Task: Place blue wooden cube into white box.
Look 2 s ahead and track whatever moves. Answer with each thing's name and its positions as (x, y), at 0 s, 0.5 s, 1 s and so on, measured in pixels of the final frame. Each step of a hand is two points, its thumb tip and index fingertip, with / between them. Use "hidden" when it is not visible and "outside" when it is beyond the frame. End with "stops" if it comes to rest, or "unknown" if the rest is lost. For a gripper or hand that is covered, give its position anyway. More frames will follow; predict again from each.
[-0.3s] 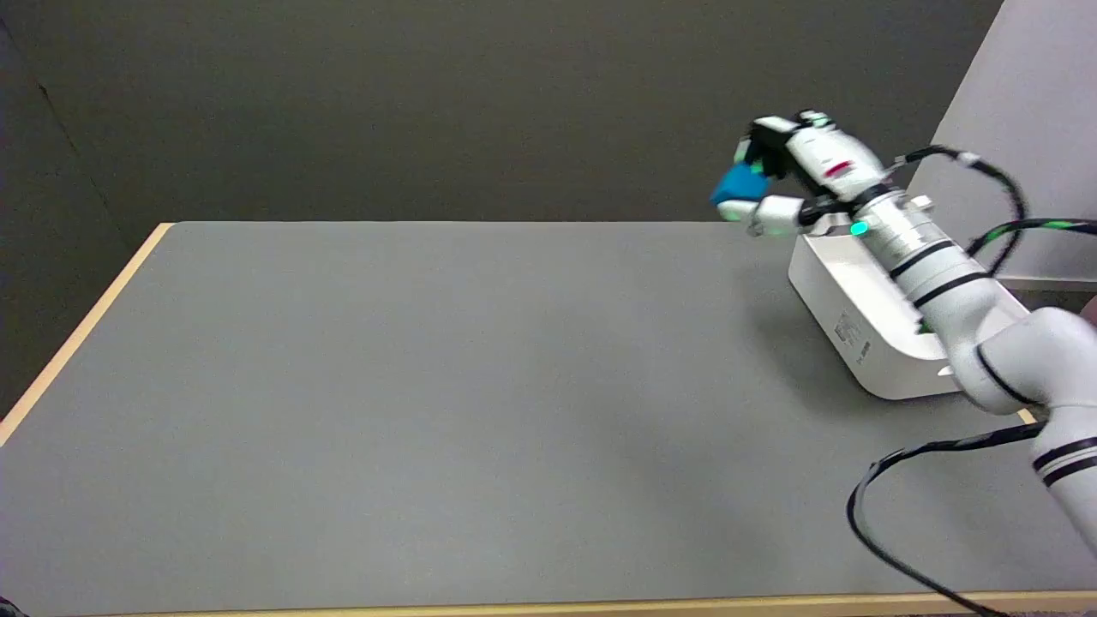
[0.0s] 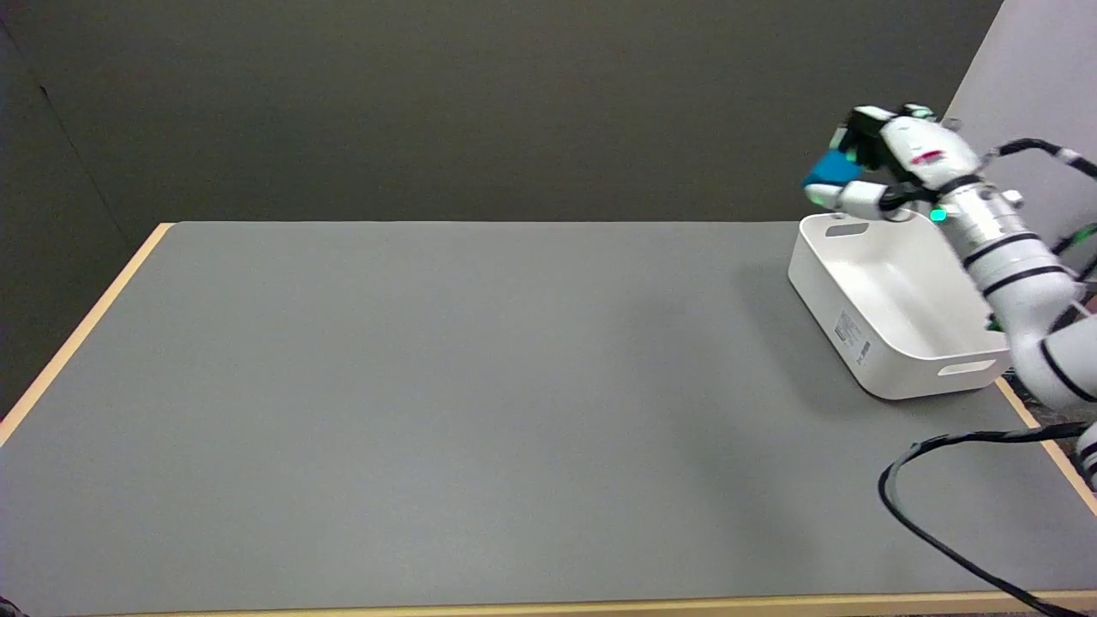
blue wooden cube: (833, 173) (886, 248) (885, 296) (864, 314) (864, 314)
five-fingered robot hand: (809, 192)/(842, 149) (864, 259)/(895, 225) (874, 286)/(893, 249) (852, 255)/(859, 205) (836, 209)/(845, 147)

